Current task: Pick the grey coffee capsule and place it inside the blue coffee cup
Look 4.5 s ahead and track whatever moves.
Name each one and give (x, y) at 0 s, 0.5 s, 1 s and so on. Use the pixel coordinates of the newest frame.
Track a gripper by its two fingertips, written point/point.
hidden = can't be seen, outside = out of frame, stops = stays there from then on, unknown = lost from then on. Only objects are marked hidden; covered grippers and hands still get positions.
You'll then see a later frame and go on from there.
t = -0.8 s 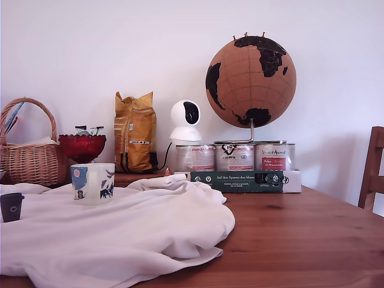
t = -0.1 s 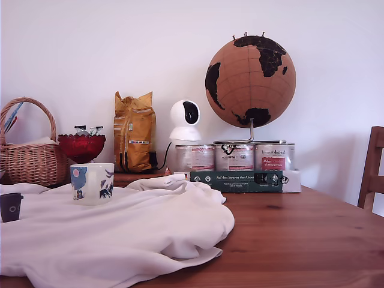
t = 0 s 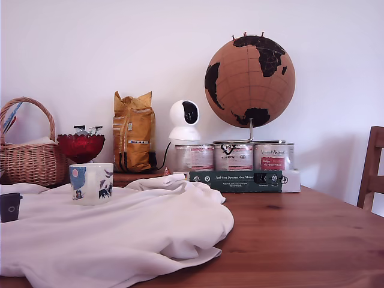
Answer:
grey coffee capsule: (11, 207) (11, 207) (11, 207) (11, 207) (10, 203) (20, 182) (64, 133) (84, 128) hidden hidden
gripper: outside outside outside outside/(22, 184) (6, 206)/(31, 206) (21, 177)/(37, 176) (82, 128)/(94, 126) (86, 138)/(99, 136) (88, 147)/(96, 146) (74, 103)/(74, 103)

